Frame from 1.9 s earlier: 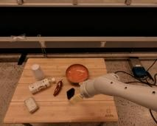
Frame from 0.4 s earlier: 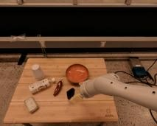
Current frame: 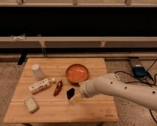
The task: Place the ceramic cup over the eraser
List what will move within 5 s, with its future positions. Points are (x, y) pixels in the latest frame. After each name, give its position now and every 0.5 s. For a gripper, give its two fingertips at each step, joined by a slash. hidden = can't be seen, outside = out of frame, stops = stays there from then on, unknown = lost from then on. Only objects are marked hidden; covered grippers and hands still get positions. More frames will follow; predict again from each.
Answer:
white ceramic cup: (38, 72) (38, 72) (38, 72) (38, 72) (38, 72) (38, 72) (38, 72) (38, 72) (39, 72) (38, 69) (42, 67)
robot's right gripper: (71, 101)/(79, 85) (71, 99)/(78, 82) (63, 88)/(68, 73) (53, 83)/(56, 68) (47, 79)/(48, 65) (40, 77)/(39, 64) (37, 77)/(35, 64) (37, 77)/(34, 66) (36, 74)/(35, 70) (35, 69)/(34, 68) (38, 66)/(38, 65)

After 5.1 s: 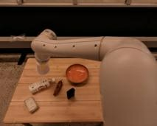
white ceramic cup: (43, 67) (52, 70) (61, 74) (68, 80) (69, 88) (69, 91) (69, 93) (70, 92) (72, 95) stops
robot's right gripper: (40, 66)/(40, 65) (51, 66)/(51, 65) (62, 68)/(62, 67) (68, 77)/(67, 76) (68, 84)/(68, 83) (67, 88)/(67, 86) (67, 94)/(66, 83) (67, 98)/(66, 81) (68, 96)/(67, 79) (69, 93)/(69, 76) (69, 93)/(69, 76)

